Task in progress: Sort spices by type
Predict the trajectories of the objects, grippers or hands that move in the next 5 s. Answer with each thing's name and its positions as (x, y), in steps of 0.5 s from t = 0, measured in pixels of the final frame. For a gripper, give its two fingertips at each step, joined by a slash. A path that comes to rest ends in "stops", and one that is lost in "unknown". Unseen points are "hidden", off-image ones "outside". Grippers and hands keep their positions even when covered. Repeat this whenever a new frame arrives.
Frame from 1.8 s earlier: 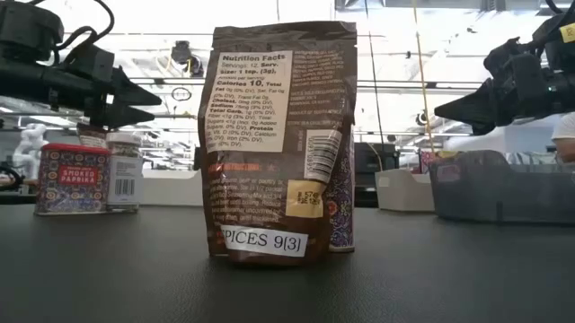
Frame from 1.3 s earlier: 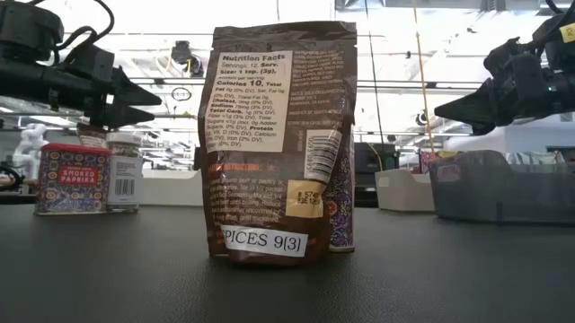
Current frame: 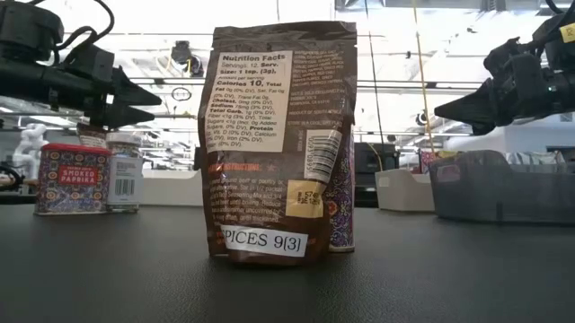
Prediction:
left gripper: (162, 101)/(155, 118) (162, 101)/(155, 118) (162, 101)/(155, 118) (162, 101)/(155, 117) (162, 97)/(155, 116) (171, 80)/(165, 101) (180, 64)/(175, 86) (180, 59)/(176, 77) (152, 100)/(154, 95) (149, 127)/(155, 125) (123, 151)/(132, 141)
right gripper: (435, 110)/(437, 114) (435, 110)/(437, 114) (435, 110)/(437, 114) (435, 108)/(437, 112) (434, 76)/(436, 80) (412, 75)/(415, 73) (390, 74)/(395, 67) (372, 73)/(378, 66) (370, 76)/(375, 80) stops

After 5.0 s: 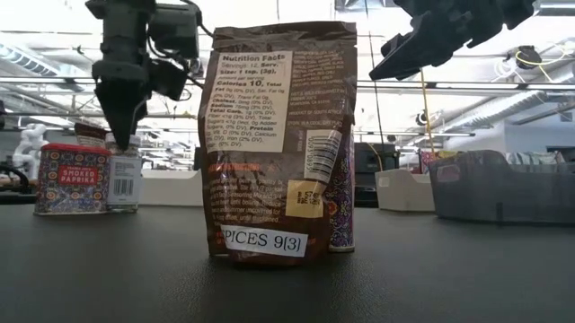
glass spice jar with white label: (124, 172) (124, 172) (151, 147) (179, 121) (189, 119) (175, 151) (164, 177) stops
left gripper: (123, 151)/(132, 141) (120, 157)/(129, 146) (144, 130)/(156, 124) (167, 103)/(183, 101) (176, 101)/(195, 102) (164, 134)/(183, 137) (154, 158)/(174, 161) (158, 143)/(177, 143) (164, 123)/(181, 120) (180, 93)/(192, 86) (210, 87)/(220, 84)

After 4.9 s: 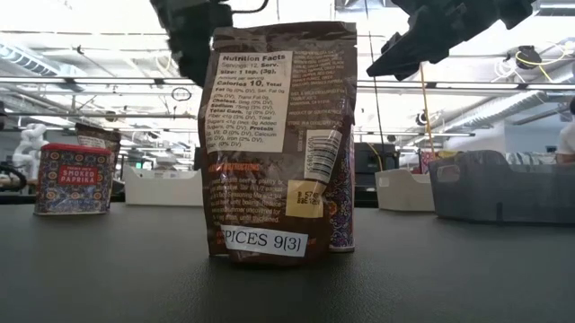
glass spice jar with white label: hidden hidden hidden hidden hidden hidden hidden (205, 128) (199, 143) (192, 161) (187, 175)
left gripper: (203, 88)/(214, 84) (237, 83)/(247, 83) (252, 124)/(261, 120) (254, 142)/(263, 136) (256, 151)/(264, 144) (253, 128)/(262, 125) (242, 84)/(255, 85) (208, 101)/(226, 102) (194, 121)/(214, 123) (185, 141)/(206, 144) (178, 157)/(200, 161)
right gripper: (367, 71)/(371, 75) (367, 71)/(371, 75) (367, 71)/(371, 75) (367, 71)/(371, 75) (367, 71)/(371, 75) (367, 71)/(371, 76) (367, 73)/(372, 77) (367, 73)/(372, 77) (365, 71)/(369, 76) (361, 69)/(365, 73) (353, 73)/(357, 78)

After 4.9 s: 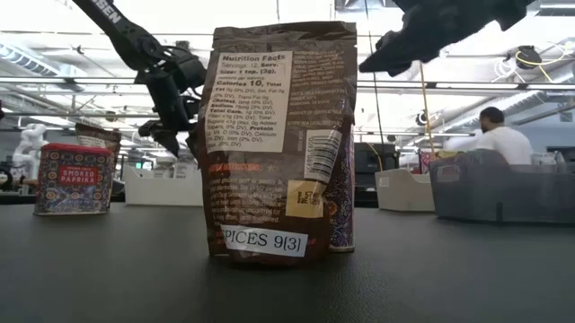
left gripper: (178, 157)/(199, 161) (178, 157)/(200, 161) (180, 155)/(203, 159) (191, 146)/(214, 148) (204, 135)/(227, 137) (216, 133)/(235, 135) (210, 151)/(226, 152) (205, 164)/(219, 164) (197, 172)/(208, 172) (187, 176)/(201, 175) (179, 174)/(198, 174)
right gripper: (358, 67)/(362, 72) (332, 97)/(335, 101) (310, 121)/(314, 125) stops

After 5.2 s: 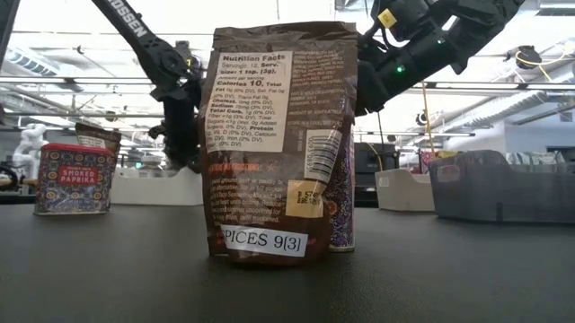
left gripper: (177, 172)/(198, 173) (226, 124)/(243, 126) (255, 118)/(271, 120) (264, 134)/(281, 135) (268, 156)/(287, 156) (270, 168)/(289, 168) (270, 170)/(288, 170) (269, 169)/(287, 169) (261, 148)/(279, 148) (238, 116)/(256, 118) (202, 108)/(220, 111)
right gripper: (308, 118)/(312, 121) (309, 118)/(313, 121) (315, 126)/(319, 129) stops

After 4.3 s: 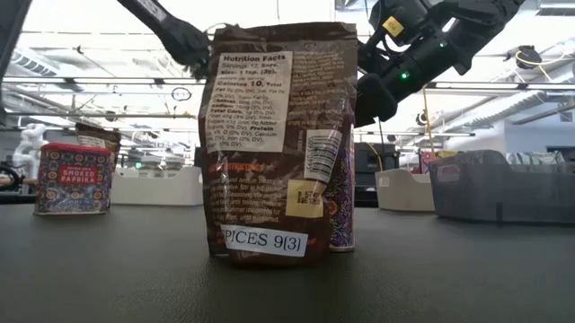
glass spice jar with white label: hidden hidden (185, 124) (171, 139) (156, 135) (152, 147) (148, 156) (144, 167) (143, 176) stops
left gripper: (252, 118)/(270, 120) (217, 111)/(235, 114) (181, 104)/(199, 108) (167, 121)/(190, 126) (152, 116)/(176, 120) (147, 126)/(170, 130) (141, 137)/(165, 139) (137, 149)/(160, 152) (134, 157)/(160, 161) (137, 157)/(163, 161) (153, 154)/(170, 155)

